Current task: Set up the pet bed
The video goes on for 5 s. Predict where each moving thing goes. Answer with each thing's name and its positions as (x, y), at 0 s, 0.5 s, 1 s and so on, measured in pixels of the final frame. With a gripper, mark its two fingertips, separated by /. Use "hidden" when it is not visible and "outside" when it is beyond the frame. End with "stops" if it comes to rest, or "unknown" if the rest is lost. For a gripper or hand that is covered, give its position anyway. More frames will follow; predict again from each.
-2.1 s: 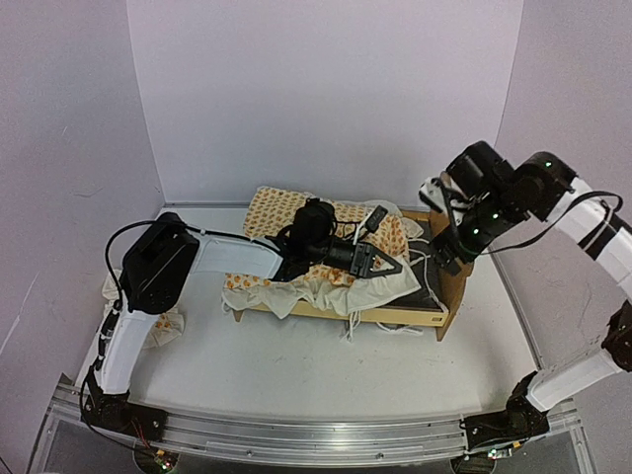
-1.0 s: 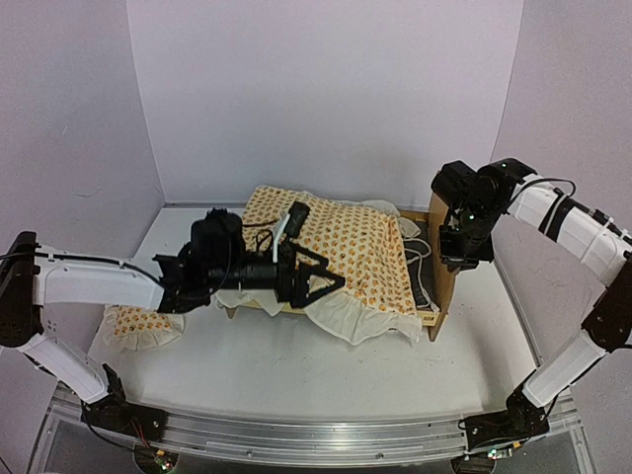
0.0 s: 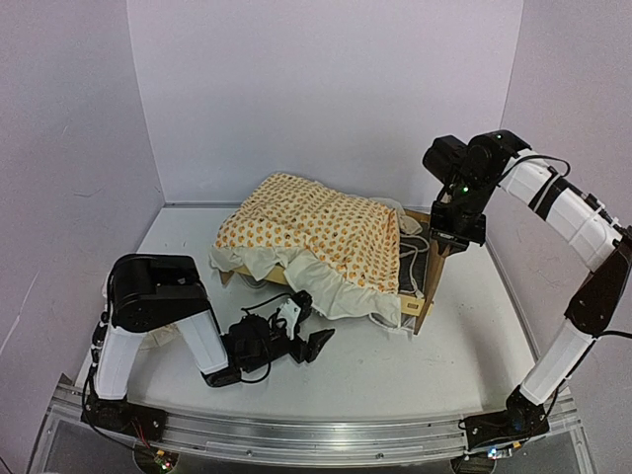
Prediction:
wooden pet bed frame: (341, 252) (341, 252) (342, 252) (345, 250) (346, 249) (346, 249) (348, 250) (350, 252) (348, 263) stops
robot's left gripper: (311, 311)/(332, 330) (346, 332)/(347, 333) (369, 380)/(369, 381) (330, 410)/(330, 411) (322, 362)/(332, 388) (395, 339)/(403, 366) (404, 324)/(411, 350) (401, 340)/(401, 341) (407, 378)/(407, 379) (406, 363)/(406, 363) (404, 355)/(404, 355)
robot's right gripper: (442, 251)/(446, 252) (442, 250)/(446, 251) (442, 249)/(446, 250) (444, 244)/(448, 244) (445, 242)/(449, 243) (445, 242)/(449, 242) (448, 242)/(452, 243) (452, 246)/(456, 247) (445, 263)/(459, 260) (471, 338)/(501, 327) (404, 371)/(425, 348)

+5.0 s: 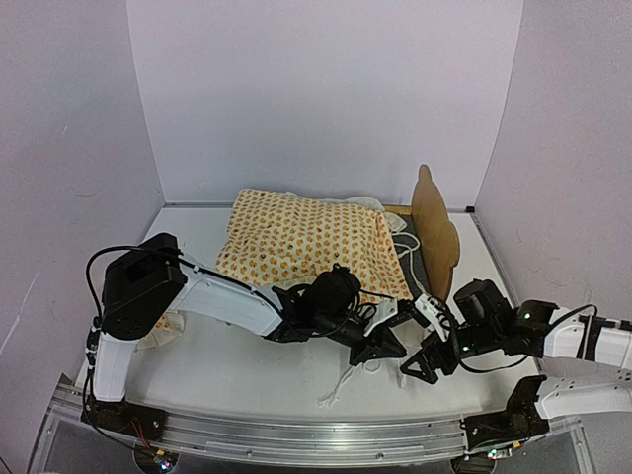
robot's left gripper: (404, 355)/(404, 355) (404, 351)/(404, 351) (365, 335)/(375, 365) (378, 346)/(392, 379) (373, 351)/(374, 351) (376, 299)/(376, 300) (385, 362)/(386, 365) (380, 349)/(385, 365) (383, 340)/(397, 321) (402, 352)/(408, 343) (391, 331)/(392, 331)
robot's right gripper: (402, 370)/(422, 346) (396, 367)/(406, 353) (413, 359)/(413, 359) (418, 360)/(418, 360) (424, 365)/(425, 365) (453, 376)/(453, 376) (437, 350)/(437, 350) (417, 356)/(417, 356) (396, 360)/(396, 360) (388, 359)/(388, 359) (419, 379)/(440, 375)

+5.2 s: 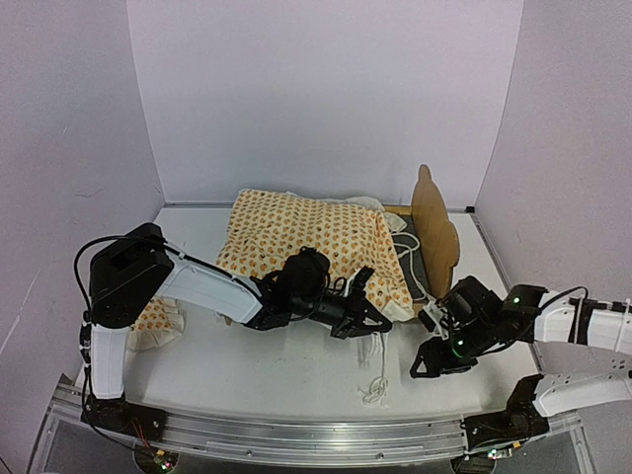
robot's left gripper: (390, 328)/(390, 327) (384, 330)/(385, 330) (381, 336)/(381, 335) (376, 335)/(376, 335) (378, 334)/(378, 334) (408, 362)/(409, 362) (387, 381)/(403, 395) (392, 359)/(396, 361) (387, 356)/(390, 359) (381, 355)/(386, 361) (384, 333)/(389, 338)
robot's right gripper: (412, 374)/(431, 371) (379, 365)/(398, 356) (383, 369)/(402, 359) (372, 372)/(393, 360) (407, 375)/(407, 375) (424, 366)/(424, 366) (420, 360)/(421, 360) (420, 360)/(420, 360) (420, 357)/(421, 357) (422, 355)/(422, 355) (421, 350)/(421, 350)

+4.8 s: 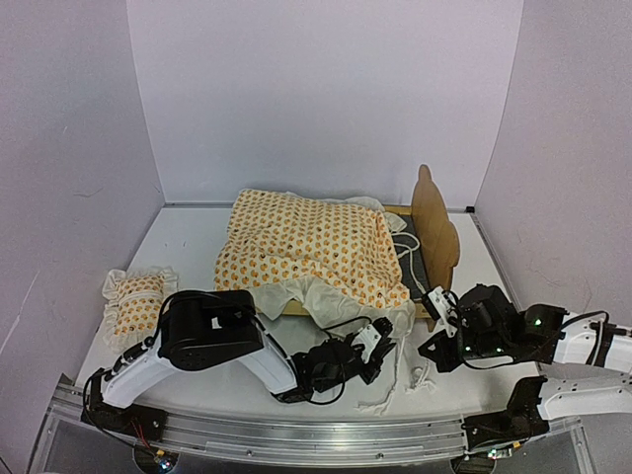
robot's left gripper: (389, 341)/(392, 344) (383, 320)/(392, 329) (386, 320)/(398, 329) (399, 311)/(411, 316) (391, 319)/(401, 324) (400, 314)/(412, 319) (406, 315)/(416, 319) (400, 315)/(401, 316) (403, 312)/(403, 312) (401, 311)/(401, 311) (398, 309)/(398, 309)
robot's right gripper: (421, 350)/(421, 350) (420, 350)/(420, 350) (421, 348)/(421, 348) (419, 346)/(419, 346) (420, 346)/(420, 346) (419, 347)/(419, 347) (419, 347)/(419, 347) (436, 348)/(436, 348) (420, 328)/(420, 328) (405, 309)/(405, 309) (383, 323)/(383, 323)

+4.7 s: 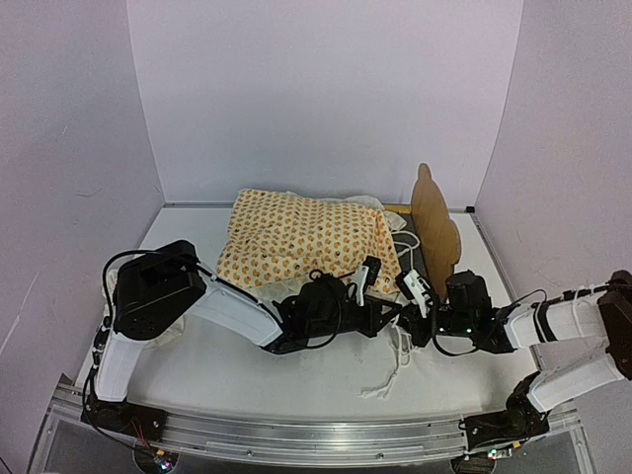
robot's left gripper: (399, 309)/(399, 309) (385, 311)/(391, 314) (351, 340)/(356, 349) (366, 319)/(368, 322) (368, 312)/(372, 318) (370, 311)/(375, 320) (374, 312)/(377, 316) (375, 312)/(375, 313) (374, 314)/(374, 314) (376, 316)/(376, 316) (371, 311)/(371, 311)
robot's right gripper: (391, 317)/(391, 317) (383, 322)/(383, 321) (380, 312)/(380, 312) (379, 312)/(379, 312) (379, 312)/(379, 312) (378, 311)/(378, 311) (377, 311)/(377, 311) (383, 314)/(387, 311) (391, 341)/(406, 338) (382, 347)/(392, 344) (400, 347)/(400, 346)

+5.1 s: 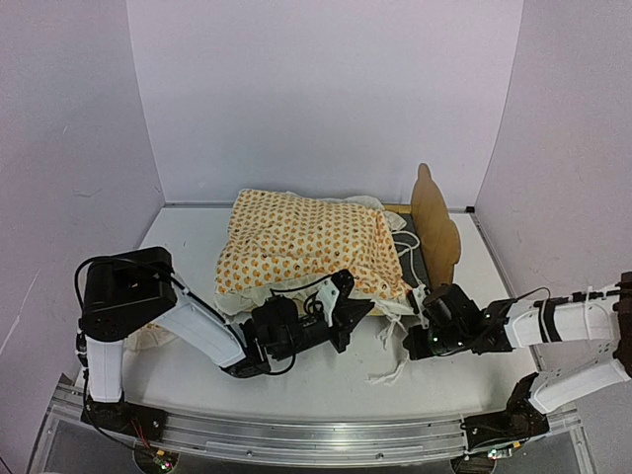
wooden pet bed frame: (348, 261) (348, 261) (348, 266) (348, 266) (348, 266) (348, 266) (347, 267) (348, 270) (353, 275) (366, 284) (371, 287)
large orange-patterned cushion with white ruffle and ties: (312, 253) (312, 253) (311, 260) (311, 260) (311, 260) (311, 260) (310, 262) (310, 266) (315, 272) (329, 284) (334, 290)
robot's left gripper: (371, 303)/(371, 303) (354, 302)/(354, 302) (346, 354)/(348, 358) (386, 342)/(390, 360) (379, 340)/(386, 356) (379, 344)/(384, 356) (373, 363)/(373, 364) (346, 360)/(346, 360) (342, 375)/(343, 375) (365, 377)/(365, 377) (314, 374)/(314, 374)
robot's right gripper: (406, 344)/(406, 343) (424, 337)/(424, 337) (428, 340)/(429, 339) (427, 348)/(428, 347) (424, 348)/(425, 347) (423, 347)/(424, 347) (423, 346)/(424, 345) (426, 341)/(427, 340) (440, 338)/(440, 338) (471, 335)/(472, 334) (464, 333)/(465, 333)

